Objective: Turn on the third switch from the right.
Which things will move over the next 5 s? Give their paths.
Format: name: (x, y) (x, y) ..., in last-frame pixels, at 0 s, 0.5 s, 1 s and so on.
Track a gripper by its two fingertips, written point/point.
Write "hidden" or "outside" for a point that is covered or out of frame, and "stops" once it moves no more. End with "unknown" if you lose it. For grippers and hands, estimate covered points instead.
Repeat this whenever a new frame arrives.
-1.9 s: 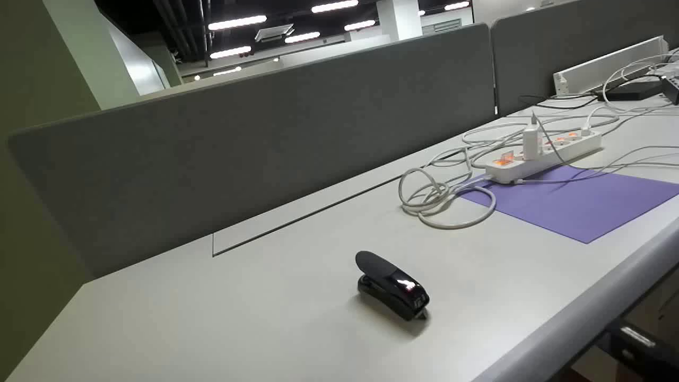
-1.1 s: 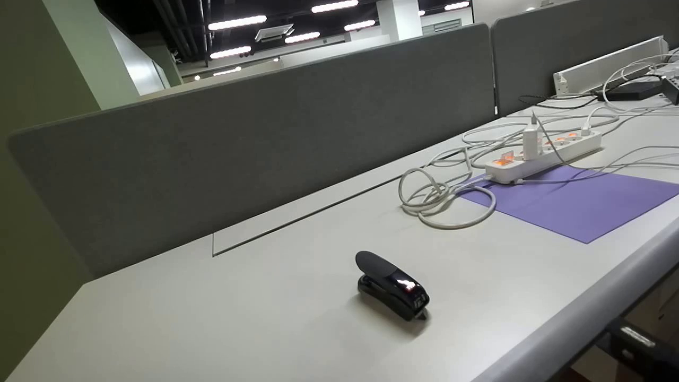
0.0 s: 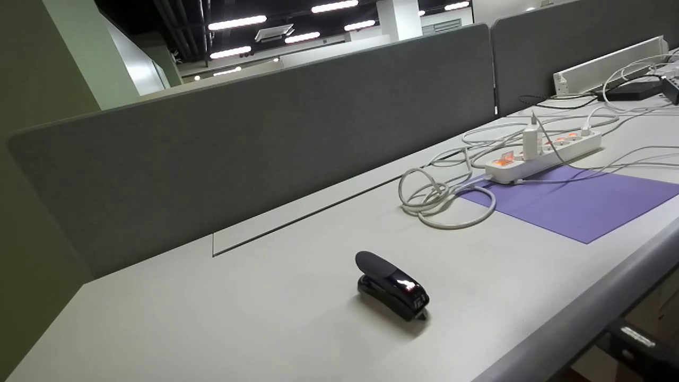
black robot gripper: outside outside outside (536, 12)/(578, 6) (539, 27)/(577, 20) (537, 34)/(574, 27) (540, 62)/(565, 58) (544, 91)/(554, 91) (543, 113)/(548, 113) (543, 122)/(547, 121) (546, 133)/(550, 132)

